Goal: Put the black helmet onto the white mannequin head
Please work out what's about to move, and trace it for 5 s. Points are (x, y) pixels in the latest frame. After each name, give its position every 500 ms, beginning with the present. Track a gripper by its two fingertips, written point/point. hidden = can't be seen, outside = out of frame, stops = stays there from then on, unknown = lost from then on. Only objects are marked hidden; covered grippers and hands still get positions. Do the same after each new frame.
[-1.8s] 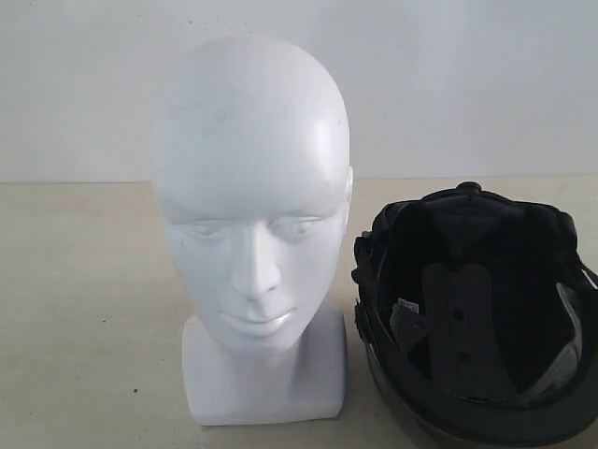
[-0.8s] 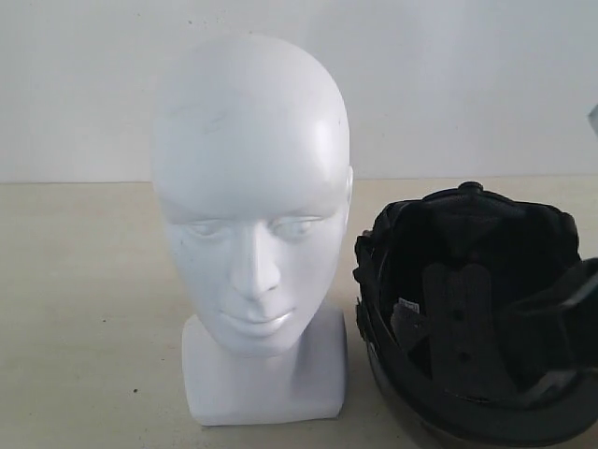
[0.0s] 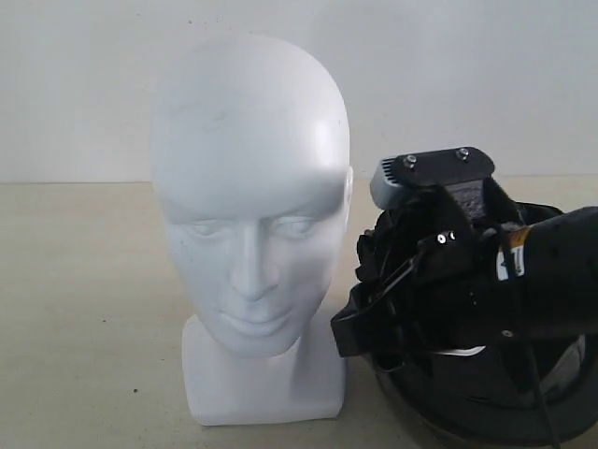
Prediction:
black helmet with tinted visor: (480, 315) (480, 315) (480, 315) (480, 315) (479, 311) (492, 313) (520, 328) (548, 352) (532, 357) (506, 354) (486, 351)
right gripper: (366, 304)/(402, 267) (360, 311)/(397, 283) (360, 306)/(397, 285) (360, 310)/(394, 291) (364, 309)/(390, 295) (383, 293)/(401, 283) (431, 263)/(448, 254) (469, 284)/(491, 268) (435, 309)/(461, 288) (400, 316)/(431, 291) (374, 323)/(411, 295)

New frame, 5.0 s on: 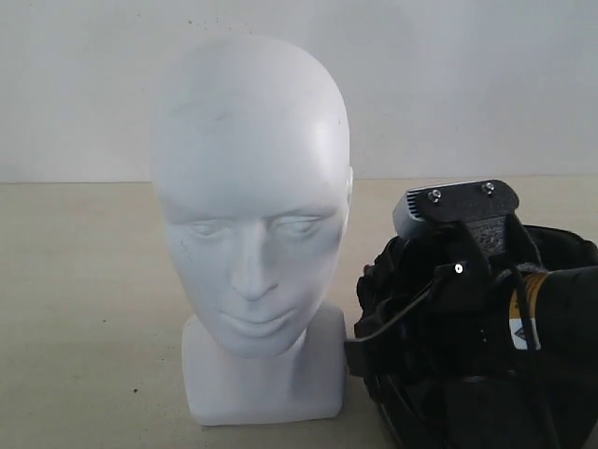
black helmet with tinted visor: (486, 351) (496, 349) (496, 345) (498, 342) (494, 335) (491, 329) (492, 329) (494, 329) (495, 330) (497, 331) (502, 323)
right gripper: (374, 323)/(411, 295) (363, 335)/(407, 307) (361, 340)/(404, 316) (373, 333)/(408, 313) (380, 335)/(412, 313) (386, 336)/(416, 314) (392, 335)/(418, 315) (397, 333)/(421, 317) (403, 333)/(423, 319) (406, 338)/(424, 324) (416, 323)/(433, 308)

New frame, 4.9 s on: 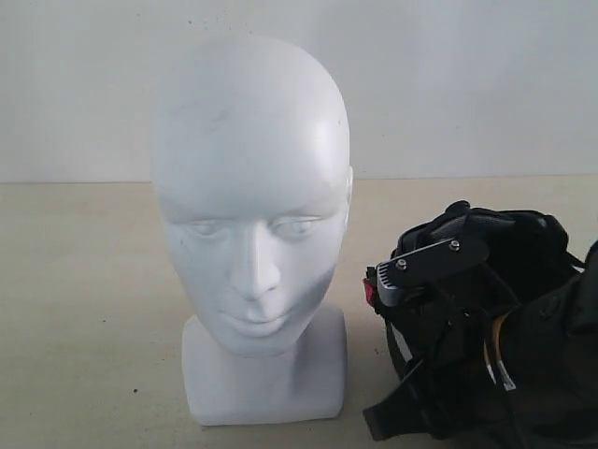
black helmet with tinted visor: (498, 332) (516, 286) (535, 241) (531, 175) (525, 109) (512, 50) (472, 0) (360, 0) hidden hidden hidden
right gripper: (409, 341)/(425, 327) (443, 248)/(462, 232) (477, 154)/(499, 136) (486, 65)/(511, 49) (486, 23)/(514, 9) outside outside outside outside outside outside

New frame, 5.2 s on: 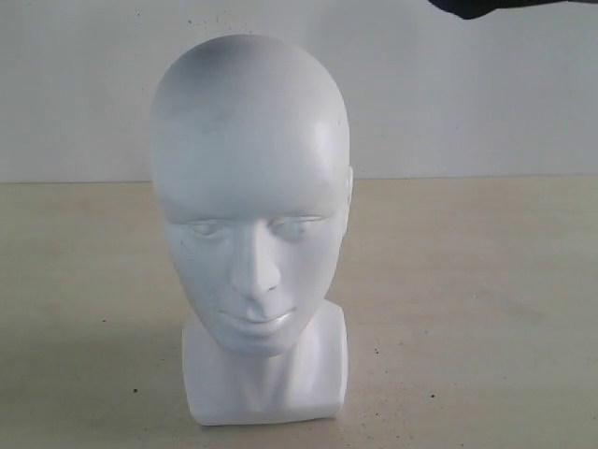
black helmet with tinted visor: hidden hidden (118, 0) (122, 0) (125, 0) (137, 2) (151, 6) (165, 9) (183, 22) (186, 31) (189, 35)
right gripper: outside outside outside outside (229, 0)/(234, 9) (249, 0)/(252, 11) (274, 0)/(276, 12) (299, 0)/(299, 14) (323, 0)/(323, 19) (330, 0)/(330, 23) (333, 2)/(333, 25)

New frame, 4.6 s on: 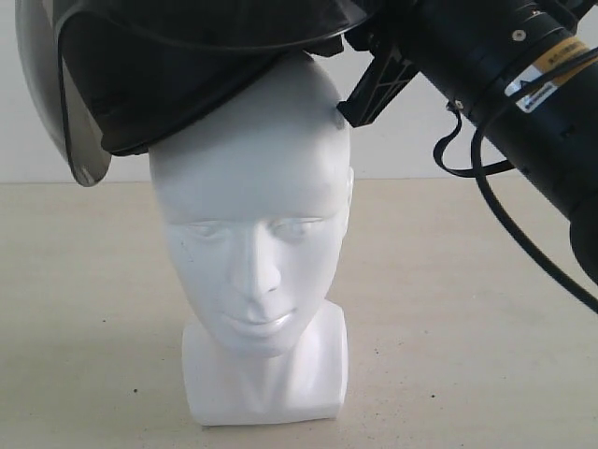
black helmet with tinted visor: (187, 33) (189, 35) (190, 36) (190, 36) (190, 36) (190, 36) (190, 36) (194, 38) (199, 42) (205, 44) (210, 45)
right gripper: (332, 0)/(332, 23) (333, 2)/(333, 26) (334, 3)/(334, 26) (334, 3)/(334, 26) (334, 3)/(334, 26) (334, 3)/(334, 26) (334, 3)/(334, 26) (337, 4)/(337, 27) (341, 5)/(341, 28) (345, 5)/(345, 28) (348, 5)/(348, 29)
left gripper: outside outside outside outside outside outside (58, 23)/(65, 5) (60, 32)/(69, 11) (64, 42)/(73, 19) (68, 47)/(78, 22) (73, 50)/(82, 25)

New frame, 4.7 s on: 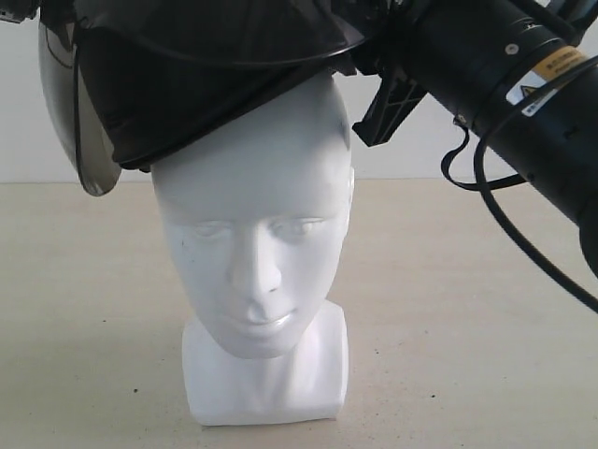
black helmet with tinted visor: (207, 45) (212, 45) (215, 45) (215, 47) (216, 52) (219, 59) (221, 65) (221, 69) (222, 83) (224, 125) (224, 125)
right gripper: (346, 5)/(346, 28) (349, 5)/(349, 29) (351, 5)/(351, 30) (352, 6)/(352, 31) (356, 11)/(355, 36) (362, 18)/(361, 44) (368, 25)/(366, 50) (372, 30)/(369, 56) (373, 44)/(374, 79) (366, 54)/(391, 137) (430, 59)/(438, 130)
left gripper: (70, 49)/(79, 23) (74, 50)/(83, 25) (76, 52)/(85, 26) (75, 52)/(84, 26) (75, 50)/(84, 23) (75, 45)/(84, 18) (75, 41)/(84, 13) (75, 39)/(84, 11) (75, 39)/(84, 11) outside outside

